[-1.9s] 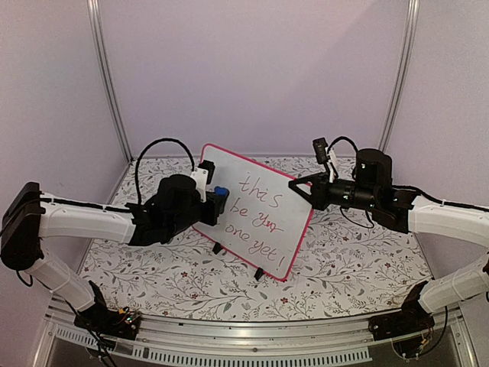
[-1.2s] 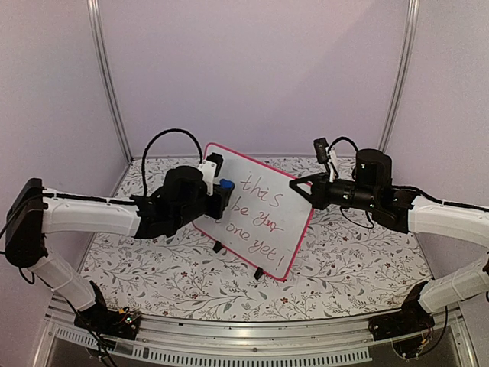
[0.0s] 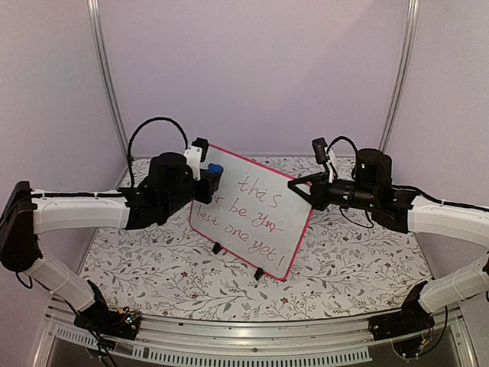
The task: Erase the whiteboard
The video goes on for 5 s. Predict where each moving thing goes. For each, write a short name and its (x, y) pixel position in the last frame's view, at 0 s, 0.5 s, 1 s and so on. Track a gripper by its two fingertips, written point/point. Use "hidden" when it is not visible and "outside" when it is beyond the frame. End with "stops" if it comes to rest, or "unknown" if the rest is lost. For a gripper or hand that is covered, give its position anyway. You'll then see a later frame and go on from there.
blue eraser: (213, 177) (210, 196) (224, 198) (228, 194) (233, 189) (237, 186) (239, 184) (242, 182) (241, 187) (238, 197) (239, 195)
robot's left gripper: (211, 174)/(216, 175) (208, 191)/(213, 192) (221, 193)/(226, 195) (231, 185)/(237, 188) (235, 179)/(240, 181) (232, 192)/(237, 194) (232, 193)/(238, 195) (240, 177)/(246, 180) (239, 184)/(245, 186) (236, 194)/(241, 197) (238, 191)/(243, 193)

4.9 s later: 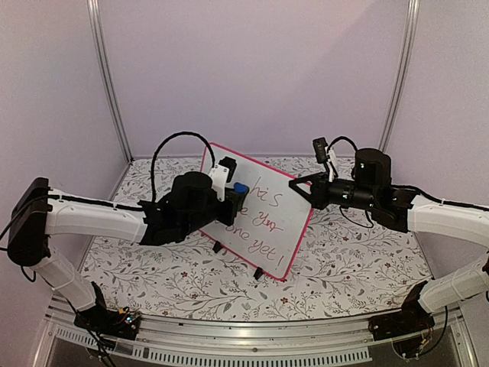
blue eraser: (238, 197) (242, 188) (240, 194) (236, 203) (237, 206) (240, 205) (249, 195) (253, 189) (252, 189) (249, 197) (244, 206)
robot's left gripper: (237, 193)/(243, 195) (241, 182)/(246, 185) (238, 190)/(243, 193) (233, 201)/(239, 203) (235, 203)/(241, 206) (239, 201)/(244, 203) (249, 190)/(254, 193) (251, 184)/(256, 187) (252, 182)/(257, 185) (246, 193)/(251, 196) (242, 202)/(247, 204)

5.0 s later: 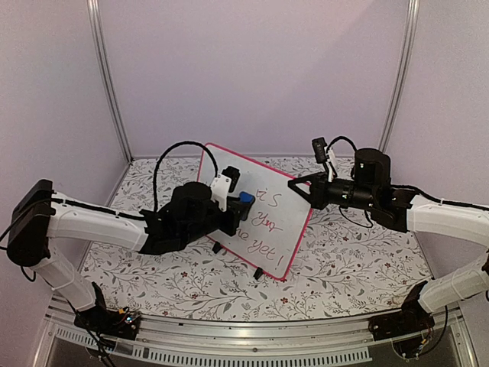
blue eraser: (244, 206) (250, 200) (255, 191) (252, 199) (250, 207) (253, 205) (256, 203) (262, 192) (258, 201) (251, 212) (251, 212)
robot's left gripper: (242, 202)/(247, 204) (249, 196)/(254, 199) (253, 186)/(258, 189) (251, 195)/(256, 198) (245, 207)/(250, 210) (247, 207)/(252, 209) (255, 198)/(260, 201) (260, 187)/(265, 190) (255, 197)/(261, 200) (249, 208)/(254, 211) (250, 208)/(256, 211)

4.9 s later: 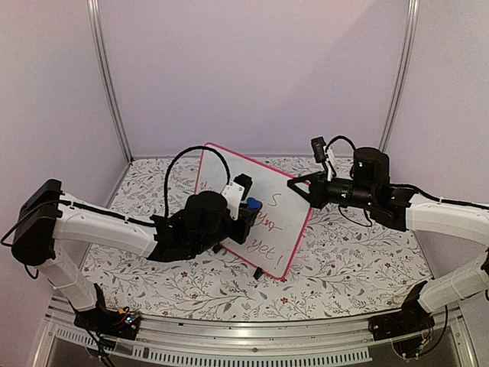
blue eraser: (251, 213) (255, 208) (256, 206) (256, 205) (259, 202) (260, 197) (261, 198) (257, 210) (255, 217) (261, 213) (267, 206)
robot's left gripper: (250, 208)/(255, 211) (254, 203)/(259, 206) (255, 201)/(261, 204) (256, 201)/(261, 204) (257, 197)/(263, 201) (260, 191)/(266, 194) (260, 193)/(265, 196) (256, 208)/(261, 211) (254, 214)/(259, 217) (261, 209)/(266, 212) (265, 201)/(271, 204)

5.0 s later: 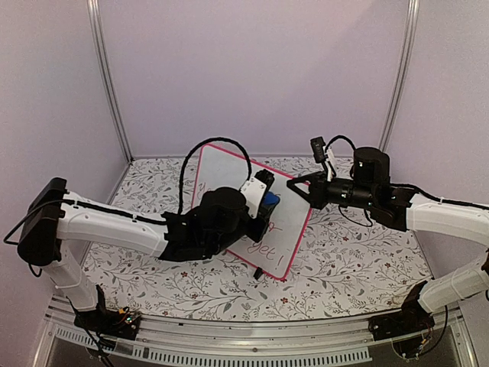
blue eraser: (267, 206) (267, 205) (262, 211) (259, 219) (263, 218) (269, 212) (257, 195) (197, 198) (175, 202) (181, 200) (187, 198)
robot's left gripper: (265, 201)/(271, 204) (267, 193)/(273, 196) (260, 207)/(265, 210) (256, 216)/(262, 219) (264, 213)/(269, 217) (267, 205)/(273, 209) (253, 184)/(259, 187) (194, 194)/(200, 196) (173, 200)/(179, 201) (180, 203)/(185, 205) (182, 199)/(186, 200)

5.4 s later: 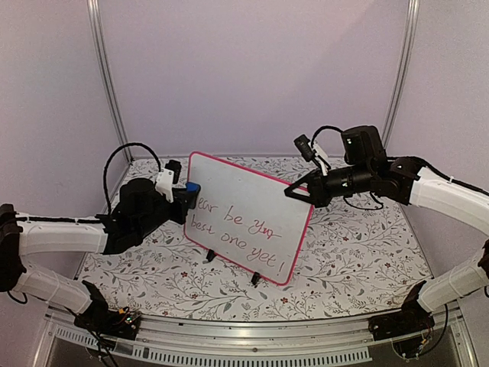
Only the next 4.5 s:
blue eraser: (191, 196) (189, 197) (190, 202) (190, 209) (190, 218) (191, 218) (195, 205) (196, 196) (194, 207) (191, 218)
robot's left gripper: (188, 191)/(193, 193) (186, 194)/(191, 195) (188, 198)/(192, 199) (189, 204)/(193, 205) (188, 215)/(192, 215) (188, 217)/(192, 218) (193, 201)/(198, 202) (194, 192)/(198, 193) (189, 211)/(193, 212) (189, 215)/(193, 215)

